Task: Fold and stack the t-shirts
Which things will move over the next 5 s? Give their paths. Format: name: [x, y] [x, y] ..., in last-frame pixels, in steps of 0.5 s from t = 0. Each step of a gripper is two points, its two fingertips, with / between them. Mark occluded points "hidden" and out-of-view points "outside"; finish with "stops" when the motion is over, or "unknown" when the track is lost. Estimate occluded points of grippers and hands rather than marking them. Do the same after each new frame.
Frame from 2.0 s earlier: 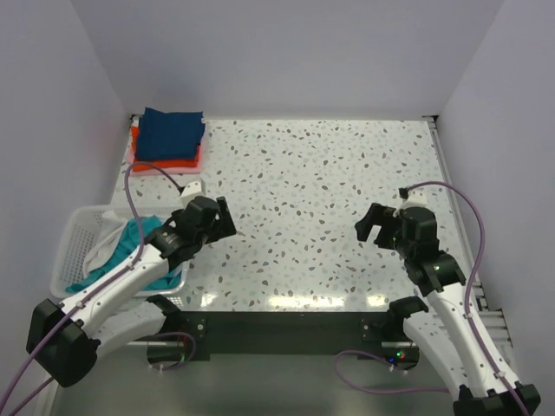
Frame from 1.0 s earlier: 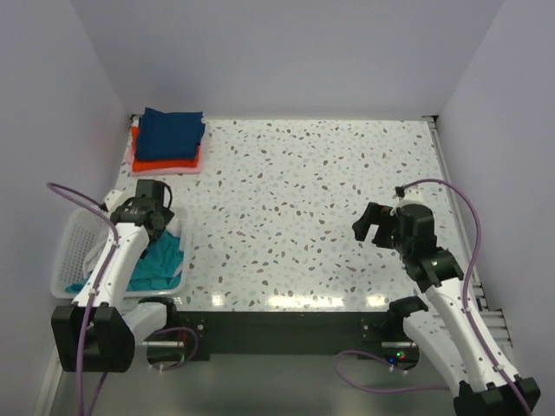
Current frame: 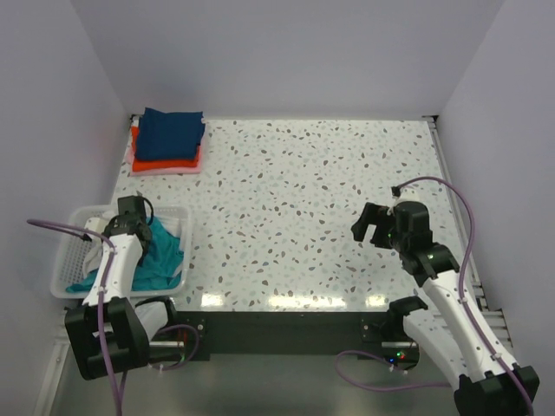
teal t-shirt: [139, 258] [139, 258] [139, 255] [139, 235] [139, 203] [162, 164] [244, 151] [308, 160] [288, 198] [279, 216] [279, 216]
robot's left gripper: [134, 259]/[138, 246] [137, 247]/[137, 247] [134, 227]/[134, 226] [121, 192]/[121, 192] [116, 142]/[116, 142] [136, 97]/[136, 97] [250, 101]/[250, 101] [317, 119]/[317, 119] [243, 203]/[251, 200] [219, 214]/[247, 205] [206, 234]/[235, 225]
robot's right gripper: [353, 227]/[381, 232] [354, 229]/[383, 235] [355, 227]/[384, 233] [358, 222]/[387, 227] [362, 219]/[392, 225] [372, 213]/[403, 220] [373, 213]/[405, 221] [382, 212]/[414, 223] [381, 216]/[413, 227] [378, 218]/[410, 228] [375, 219]/[407, 228]

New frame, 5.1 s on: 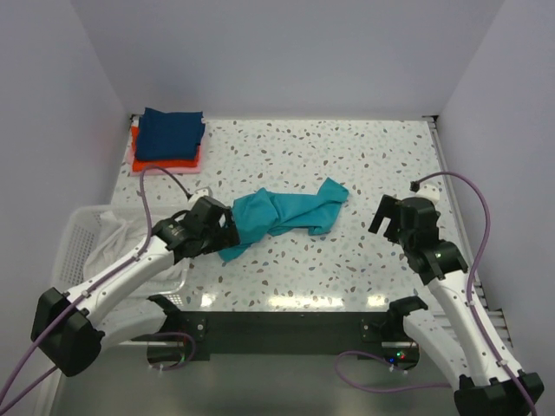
teal t-shirt: [279, 216] [279, 216] [279, 216] [279, 216] [279, 216] [279, 216] [279, 215] [287, 209] [285, 190] [285, 182] [300, 199]
robot's left gripper: [208, 248]/[237, 239] [213, 261]/[236, 254] [225, 258]/[231, 256] [229, 252]/[229, 252] [228, 252]/[228, 252] [227, 253]/[227, 253] [225, 253]/[226, 253] [227, 229]/[227, 228] [209, 172]/[209, 172] [146, 159]/[146, 159] [94, 164]/[94, 164]
robot's right gripper: [375, 219]/[407, 228] [375, 219]/[406, 228] [374, 219]/[405, 229] [345, 202]/[374, 206] [319, 167]/[346, 166] [319, 180]/[338, 179] [327, 181]/[329, 181] [338, 170]/[339, 170] [381, 134]/[382, 134] [458, 142]/[459, 142] [541, 156]/[542, 156]

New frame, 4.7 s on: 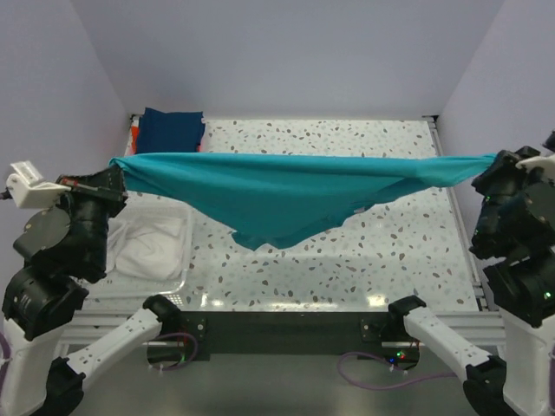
teal t-shirt: [292, 190] [307, 208] [315, 218] [318, 221] [318, 221] [318, 221] [318, 221] [318, 221] [318, 222] [318, 223] [327, 201]
robot's left gripper: [118, 162]/[118, 162] [118, 160]/[118, 160] [214, 174]/[214, 174] [217, 168]/[241, 160] [239, 190]/[268, 185] [273, 241]/[301, 244] [280, 246]/[302, 248] [289, 247]/[302, 248] [297, 247]/[297, 248] [287, 216]/[287, 216] [233, 160]/[234, 159]
robot's right gripper: [505, 148]/[506, 149] [537, 157]/[538, 157] [429, 169]/[430, 170] [412, 175]/[413, 175] [403, 182]/[403, 182] [400, 186]/[401, 186] [399, 186]/[400, 186] [400, 188]/[401, 188] [399, 188]/[400, 188] [403, 183]/[404, 183] [445, 146]/[446, 146]

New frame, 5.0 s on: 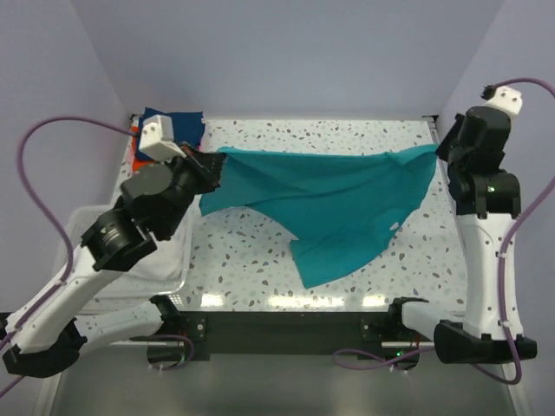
teal t-shirt: [328, 199] [321, 180] [330, 212] [325, 235] [317, 228] [317, 226] [316, 229] [314, 236] stops
robot's left gripper: [224, 153]/[224, 153] [176, 130]/[177, 130] [188, 132]/[188, 132] [231, 162]/[231, 162] [239, 164]/[240, 163] [242, 161]/[242, 161] [236, 170]/[236, 170] [234, 181]/[234, 181] [232, 182]/[233, 182] [215, 185]/[240, 179] [238, 180]/[263, 176]
robot's right gripper: [454, 139]/[455, 139] outside outside [421, 141]/[422, 141] [390, 153]/[390, 153] [388, 158]/[388, 158] [397, 169]/[397, 170] [396, 192]/[397, 192] [388, 216]/[388, 216] [361, 227]/[389, 234] [346, 218]/[371, 224]

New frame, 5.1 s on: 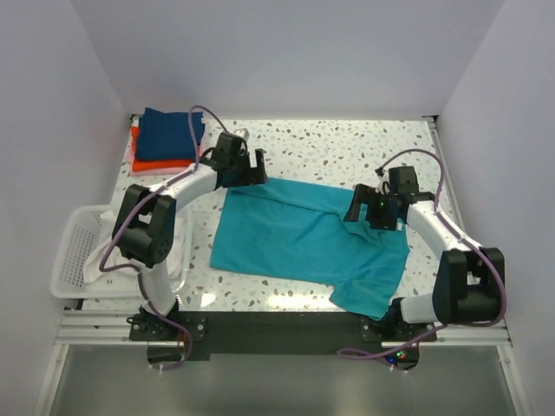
teal t-shirt: [311, 238] [306, 238] [301, 238] [301, 238] [301, 238] [301, 238] [301, 238] [301, 238] [301, 238] [301, 238] [305, 225]
robot's left gripper: [241, 183]/[267, 180] [226, 194]/[251, 187] [223, 183]/[248, 176] [229, 188]/[254, 181] [227, 191]/[251, 184] [218, 187]/[245, 181] [208, 213]/[235, 205] [205, 214]/[233, 206] [227, 190]/[252, 182] [229, 191]/[253, 183] [228, 185]/[252, 176]
robot's right gripper: [345, 219]/[370, 226] [357, 233]/[384, 242] [352, 215]/[378, 223] [316, 225]/[342, 222] [317, 225]/[341, 222] [335, 223]/[337, 223] [331, 226]/[332, 226] [318, 225]/[346, 221] [333, 203]/[361, 205] [345, 203]/[372, 208] [353, 188]/[379, 194]

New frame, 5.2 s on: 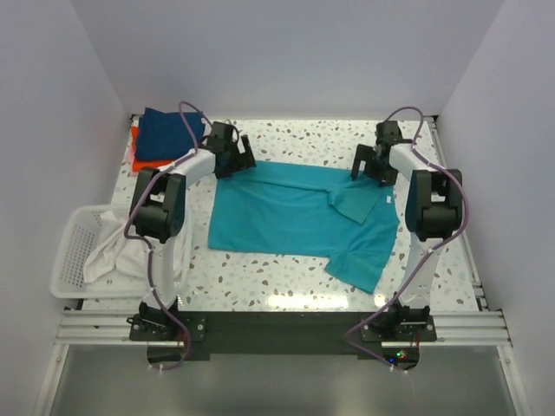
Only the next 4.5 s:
robot's left gripper: [231, 174]/[255, 166] [230, 161]/[254, 153] [226, 213]/[254, 206] [214, 245]/[239, 232] [216, 240]/[233, 228] [215, 248]/[229, 238] [215, 244]/[222, 239] [217, 241]/[217, 241] stops
robot's right gripper: [354, 179]/[380, 185] [355, 168]/[381, 174] [356, 192]/[382, 201] [351, 199]/[376, 207] [352, 199]/[377, 206] [352, 200]/[377, 206] [352, 202]/[377, 208] [334, 232]/[362, 231] [335, 277]/[363, 275] [345, 278]/[359, 278]

